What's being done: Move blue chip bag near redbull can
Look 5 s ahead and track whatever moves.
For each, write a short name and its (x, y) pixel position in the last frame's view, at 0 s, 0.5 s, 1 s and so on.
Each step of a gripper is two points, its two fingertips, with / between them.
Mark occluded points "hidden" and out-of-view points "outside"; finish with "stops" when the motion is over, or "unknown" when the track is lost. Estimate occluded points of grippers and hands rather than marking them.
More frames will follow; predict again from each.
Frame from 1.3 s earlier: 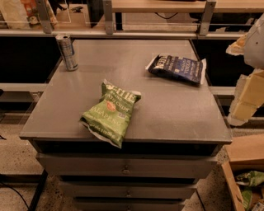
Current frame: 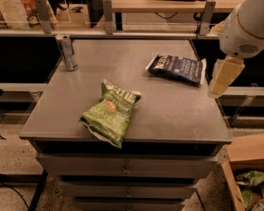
blue chip bag: (177, 69) (177, 69) (177, 69) (177, 69) (177, 69) (177, 69) (177, 69) (177, 68) (176, 66) stops
robot gripper: (213, 96)/(211, 32) (209, 95)/(209, 32) (201, 91)/(204, 30) (192, 85)/(197, 30) (186, 78)/(191, 35) (181, 75)/(185, 39) (179, 79)/(185, 44) (179, 80)/(184, 49) (180, 76)/(183, 57) (180, 72)/(181, 63) (181, 71)/(181, 64)

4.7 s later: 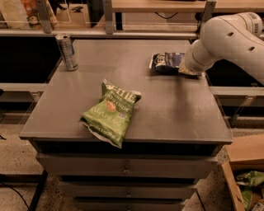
blue chip bag: (177, 64) (177, 64) (171, 62) (158, 59) (147, 57) (137, 56) (129, 55) (121, 56) (115, 57) (110, 59) (108, 62)
robot gripper: (181, 72)/(181, 64) (181, 71)/(181, 64) (175, 67)/(176, 60) (163, 63)/(164, 56) (152, 59)/(153, 52) (143, 57)/(144, 50) (135, 56)/(135, 49) (128, 57)/(128, 50) (121, 57)/(121, 51) (116, 58)/(116, 51) (116, 64)/(112, 46)

